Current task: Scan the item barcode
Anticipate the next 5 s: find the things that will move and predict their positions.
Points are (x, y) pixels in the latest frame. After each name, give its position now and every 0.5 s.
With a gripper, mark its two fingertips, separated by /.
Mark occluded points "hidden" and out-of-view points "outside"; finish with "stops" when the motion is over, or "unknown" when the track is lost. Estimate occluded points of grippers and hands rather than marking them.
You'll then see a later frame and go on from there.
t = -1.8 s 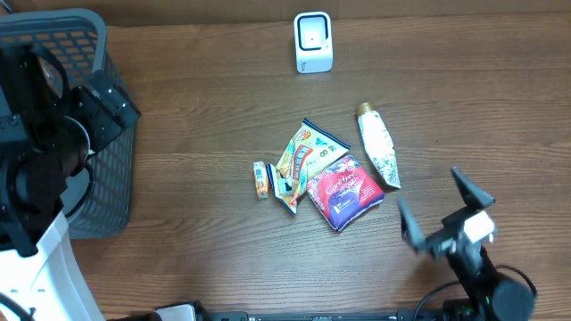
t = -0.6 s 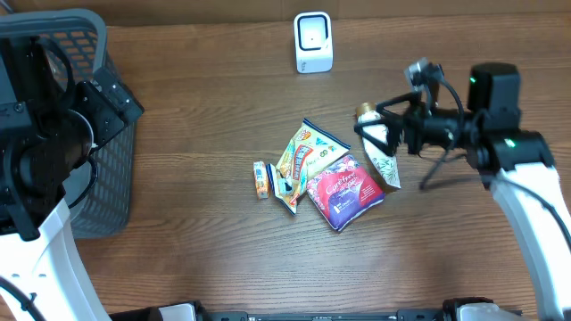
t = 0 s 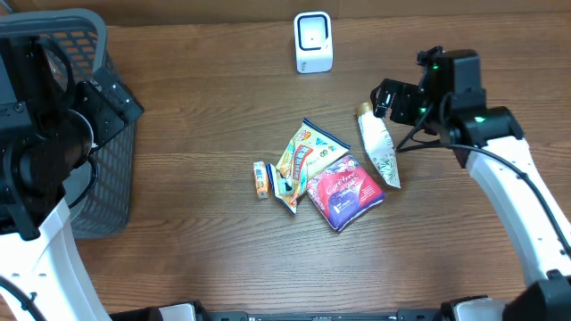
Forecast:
white tube with gold cap: (379, 146) (379, 146) (379, 146) (378, 154) (378, 155) (380, 154) (379, 155) (364, 166) (355, 166) (357, 166) (366, 163)
pink and purple Carefree pack: (344, 192) (344, 192) (344, 192) (344, 192) (343, 193) (343, 193) (342, 194) (336, 198) (329, 203) stops
small orange packet: (260, 180) (260, 180) (260, 180) (260, 180) (260, 180) (260, 180) (260, 180) (255, 180) (249, 181) stops
robot's right gripper: (371, 95)/(412, 103) (349, 117)/(392, 114) (353, 133)/(394, 129) (367, 147)/(389, 145) (376, 147)/(378, 147) (372, 135)/(394, 136) (395, 140)/(407, 142) (353, 159)/(369, 159) (356, 144)/(376, 144) (334, 163)/(356, 157) (360, 163)/(380, 159)

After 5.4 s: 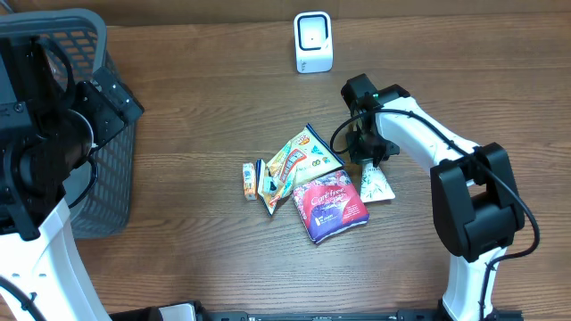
white tube with gold cap: (372, 160) (345, 145) (330, 110) (314, 75) (304, 30) (312, 25) (308, 57) (308, 65) (344, 64) (402, 62) (459, 61)
robot's right gripper: (366, 159)/(372, 158) (340, 144)/(342, 144) (325, 117)/(326, 118) (309, 77)/(310, 77) (316, 13)/(318, 14) (321, 19)/(323, 20) (308, 51)/(309, 52) (311, 68)/(312, 68) (307, 43)/(309, 44) (317, 45)/(319, 46) (489, 57)/(490, 59)

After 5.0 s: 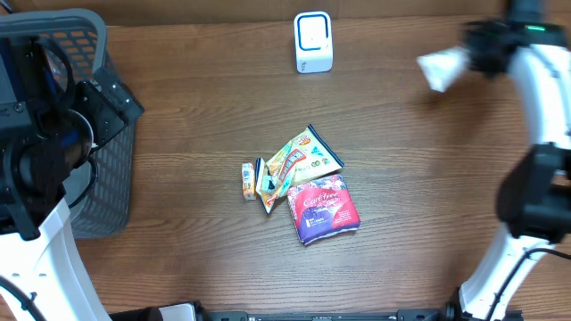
yellow snack bag: (294, 166) (294, 166) (294, 166) (294, 166) (294, 166) (294, 166) (297, 170) (300, 175) (331, 166) stops
pink and purple Carefree pack: (324, 210) (324, 210) (324, 210) (324, 210) (324, 210) (324, 210) (325, 213) (327, 217) (330, 219) stops
robot's right gripper: (489, 57)/(490, 59) outside outside outside (560, 70)/(562, 107) (346, 102)/(373, 110) (294, 148)/(299, 148) (306, 175)/(306, 175) (335, 129)/(337, 129) (309, 181)/(310, 181) (306, 145)/(309, 145)

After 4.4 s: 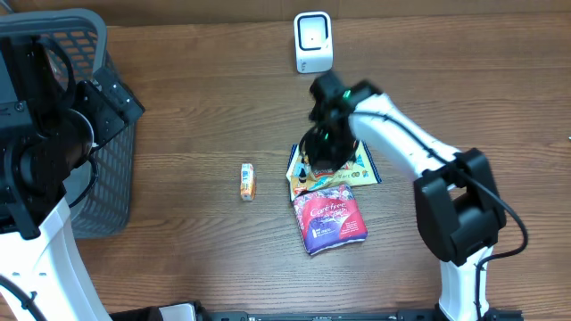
yellow snack bag: (333, 166) (331, 164) (328, 162) (334, 163) (339, 164) (339, 164) (340, 162) (327, 144) (325, 128) (321, 130) (297, 151)
pink and purple Carefree pack: (330, 219) (331, 222) (332, 224) (333, 226) (333, 227) (333, 227) (332, 227) (324, 230) stops
robot's right gripper: (313, 173)/(315, 173) (301, 153)/(303, 154) (346, 137)/(349, 137) (341, 159)/(342, 160) (376, 114)/(384, 116) (320, 164)/(342, 151) (334, 168)/(345, 161) (329, 150)/(329, 150) (335, 121)/(335, 121) (319, 133)/(319, 133) (285, 166)/(285, 166)

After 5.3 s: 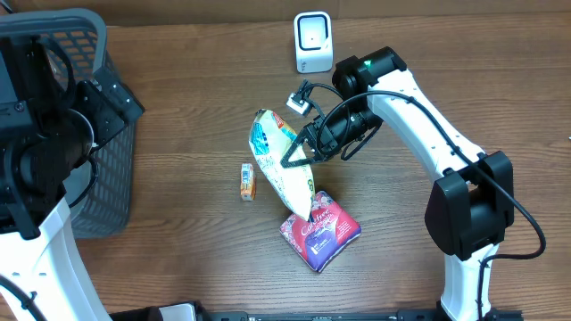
yellow snack bag: (283, 164) (297, 98) (310, 18) (306, 24) (333, 18) (430, 50) (551, 103) hidden hidden hidden hidden
robot's right gripper: (285, 166)/(285, 166) (298, 96)/(298, 96) (318, 7)/(318, 7) (312, 22)/(312, 22) (315, 21)/(315, 21) (467, 13)/(467, 13) outside outside (535, 89)/(553, 122) (344, 157)/(370, 157) (309, 217)/(336, 199)

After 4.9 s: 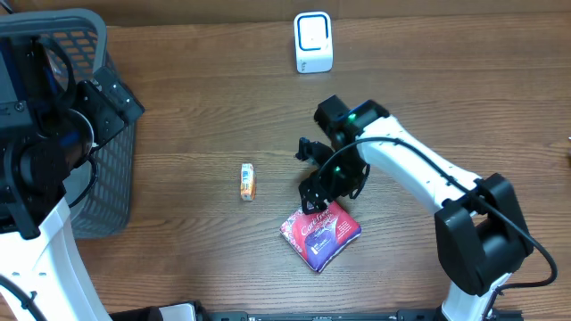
pink and purple Carefree pack: (320, 231) (315, 233) (306, 224) (304, 179) (304, 167) (303, 167) (307, 169) (308, 169) (308, 169) (309, 169) (321, 166)
small orange packet: (247, 182) (247, 182) (247, 182) (247, 182) (247, 182) (247, 182) (247, 182) (247, 182) (247, 182) (250, 181) (284, 154)
robot's right gripper: (307, 213)/(333, 196) (325, 225)/(339, 217) (326, 218)/(326, 218) (322, 131)/(322, 131) (321, 111)/(343, 113) (290, 155)/(313, 148) (303, 153)/(322, 148) (259, 160)/(286, 154) (235, 192)/(260, 187) (253, 184)/(253, 184) (289, 154)/(289, 154)

